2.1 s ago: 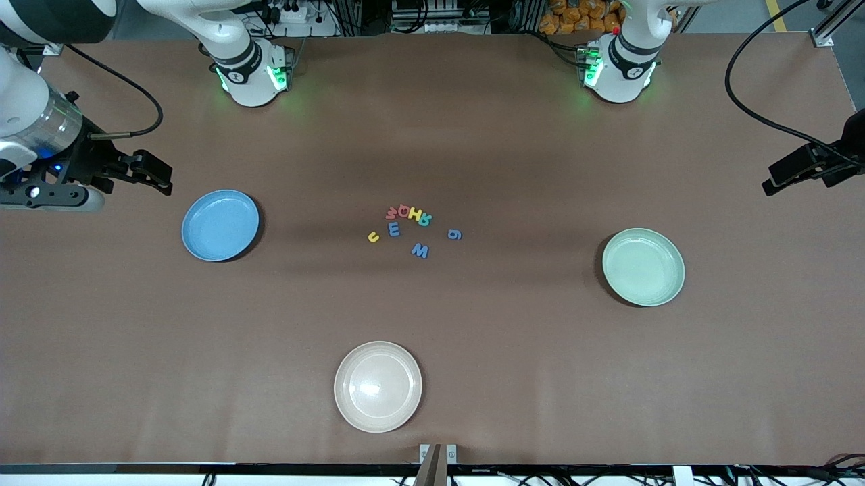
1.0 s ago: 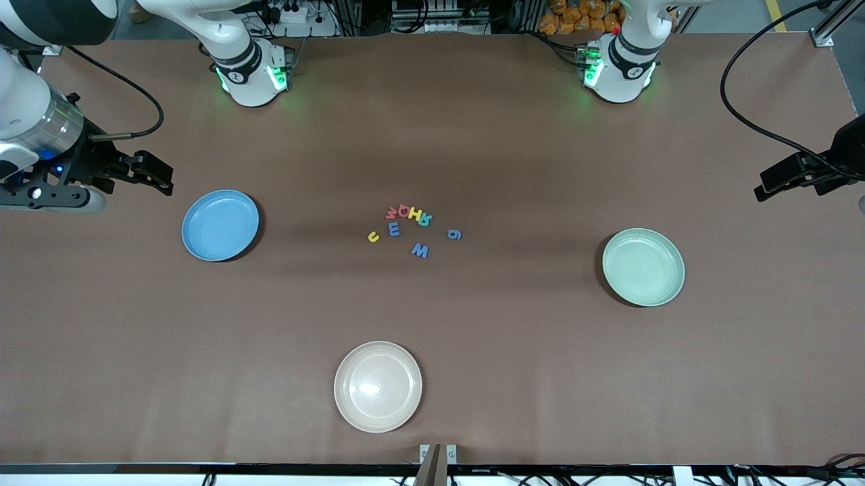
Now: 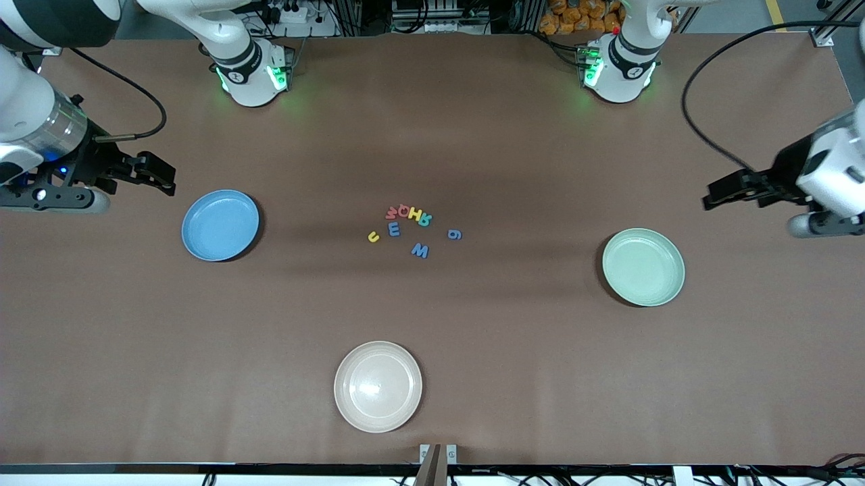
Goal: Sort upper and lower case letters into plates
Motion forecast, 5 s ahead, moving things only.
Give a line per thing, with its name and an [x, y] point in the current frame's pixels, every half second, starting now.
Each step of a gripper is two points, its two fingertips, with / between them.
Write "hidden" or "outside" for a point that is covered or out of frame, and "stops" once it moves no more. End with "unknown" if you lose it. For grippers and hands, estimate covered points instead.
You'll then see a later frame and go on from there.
robot's left gripper: [706, 206]/[756, 202] [610, 215]/[652, 196] [508, 228]/[541, 202] [458, 240]/[484, 212] [430, 233]/[455, 206] [430, 241]/[447, 210] [414, 232]/[432, 203] stops
robot's right gripper: [118, 190]/[172, 191] [120, 187]/[173, 188] [121, 187]/[175, 189] [122, 188]/[175, 189] [123, 188]/[176, 189] [143, 203]/[194, 203] [172, 227]/[218, 227] [197, 234]/[239, 233] [207, 234]/[249, 232] [233, 236]/[272, 234] [240, 236]/[279, 234]

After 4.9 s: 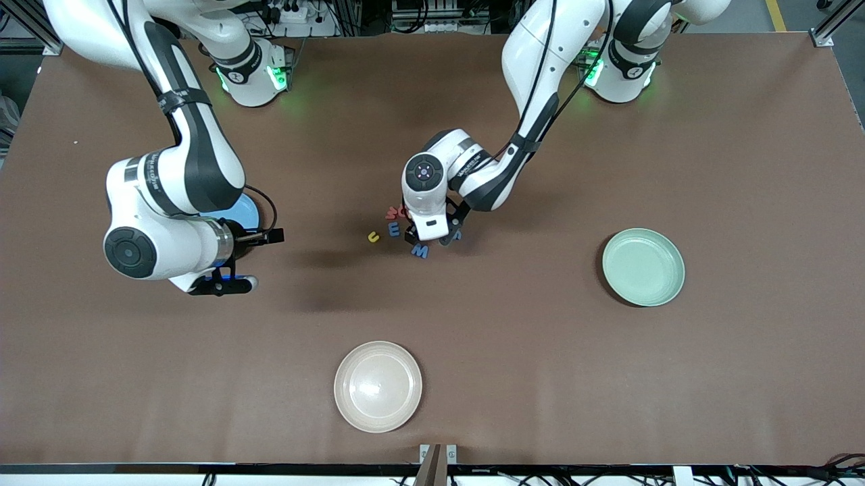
robot's left gripper: [416, 236]/[433, 209] [413, 232]/[430, 205] [413, 232]/[431, 205] [413, 232]/[431, 205] [413, 232]/[431, 205] [415, 230]/[429, 208] [418, 224]/[427, 212] [418, 224]/[426, 212] [421, 225]/[428, 214] [442, 230]/[450, 218] [528, 250]/[539, 239]
robot's right gripper: [240, 236]/[279, 234] [241, 237]/[279, 235] [243, 238]/[282, 235] [254, 243]/[292, 239] [269, 248]/[306, 244] [269, 248]/[306, 245] [269, 248]/[306, 245] [269, 248]/[306, 245] [276, 246]/[313, 245] [289, 244]/[326, 247] [316, 240]/[351, 249]

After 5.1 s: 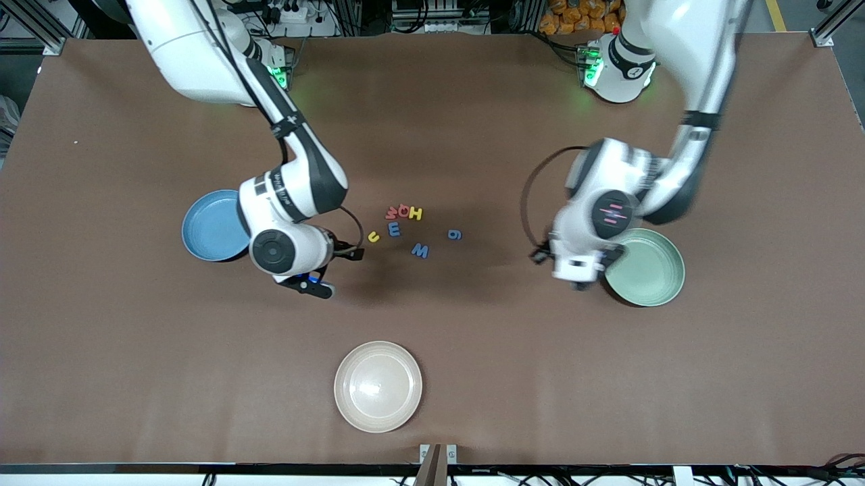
yellow letter u: [373, 236] hidden hidden hidden hidden hidden hidden hidden hidden [320, 243] hidden
robot's left gripper: [544, 251]/[556, 241] [614, 256]/[627, 248] [657, 258]/[670, 252] [650, 269]/[664, 264] [638, 276]/[671, 264] [631, 270]/[665, 256] [619, 264]/[654, 249] [585, 259]/[617, 239] [541, 248]/[570, 222] [487, 233]/[510, 203] [442, 234]/[457, 202]
robot's right gripper: [320, 239]/[355, 249] [351, 231]/[382, 248] [358, 232]/[386, 250] [356, 229]/[384, 247] [357, 230]/[381, 246] [362, 232]/[378, 243] [366, 233]/[378, 241] [369, 235]/[377, 240] [348, 236]/[356, 240] [292, 232]/[301, 236] [228, 231]/[238, 232]

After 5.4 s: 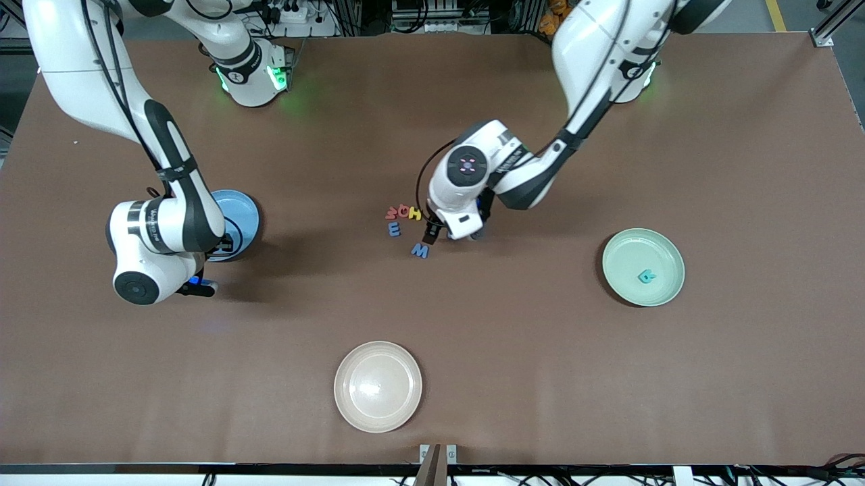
robot's left gripper: [428, 235]/[439, 203] [414, 233]/[422, 201] [409, 229]/[415, 198] [411, 230]/[418, 199] [411, 229]/[418, 198] [409, 227]/[415, 202] [408, 220]/[412, 208] [413, 227]/[416, 215] [442, 244]/[447, 231] [499, 267]/[507, 254] [565, 274]/[576, 263]
robot's right gripper: [212, 230]/[222, 231] [201, 232]/[231, 234] [214, 234]/[244, 237] [225, 234]/[254, 237] [232, 235]/[262, 239] [244, 234]/[273, 238] [245, 234]/[273, 238] [246, 234]/[274, 238] [247, 234]/[276, 238] [269, 233]/[299, 239] [296, 229]/[325, 238]

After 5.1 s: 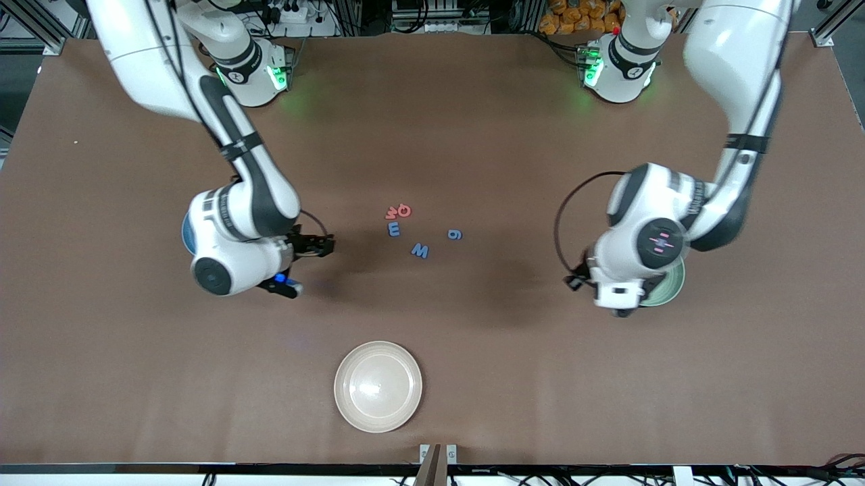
blue letter m: [393, 229] [393, 229] [393, 229] hidden hidden hidden hidden hidden [339, 234] [271, 231] [228, 231]
robot's left gripper: [577, 274]/[588, 264] [654, 272]/[667, 264] [643, 267]/[656, 260] [635, 273]/[666, 256] [623, 274]/[656, 259] [606, 272]/[640, 257] [604, 272]/[638, 256] [573, 268]/[607, 250] [535, 256]/[572, 242] [498, 246]/[537, 238] [461, 245]/[501, 242]
robot's right gripper: [303, 228]/[333, 237] [345, 219]/[376, 228] [364, 222]/[394, 230] [376, 223]/[406, 226] [374, 232]/[403, 234] [374, 230]/[400, 232] [382, 231]/[395, 232] [382, 232]/[392, 233] [338, 235]/[348, 237] [263, 230]/[274, 233] [220, 227]/[230, 230]

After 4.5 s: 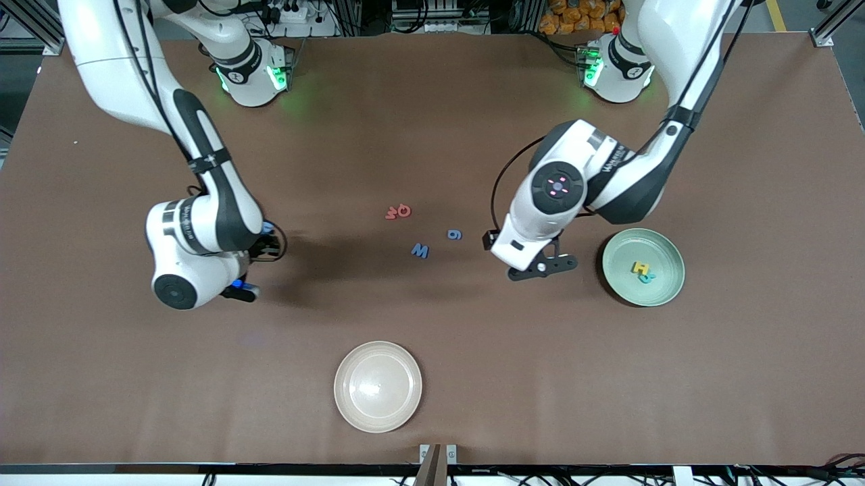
blue letter m: [269, 231] [228, 231] [222, 230] [218, 229] [218, 229] [218, 229] [218, 229] [218, 229] [218, 229] hidden hidden
robot's left gripper: [497, 246]/[537, 238] [460, 245]/[500, 242] [430, 240]/[468, 242] [414, 241]/[450, 244] [409, 244]/[445, 248] [401, 242]/[434, 246] [405, 250]/[439, 254] [405, 249]/[439, 253] [405, 250]/[438, 254] [409, 251]/[430, 254] [410, 252]/[426, 254]
robot's right gripper: [262, 230]/[272, 233] [219, 227]/[229, 230] [206, 225]/[217, 227] [201, 225]/[217, 227] [199, 229]/[232, 233] [212, 234]/[244, 240] [223, 235]/[254, 241] [227, 235]/[258, 240] [231, 236]/[263, 240] stops

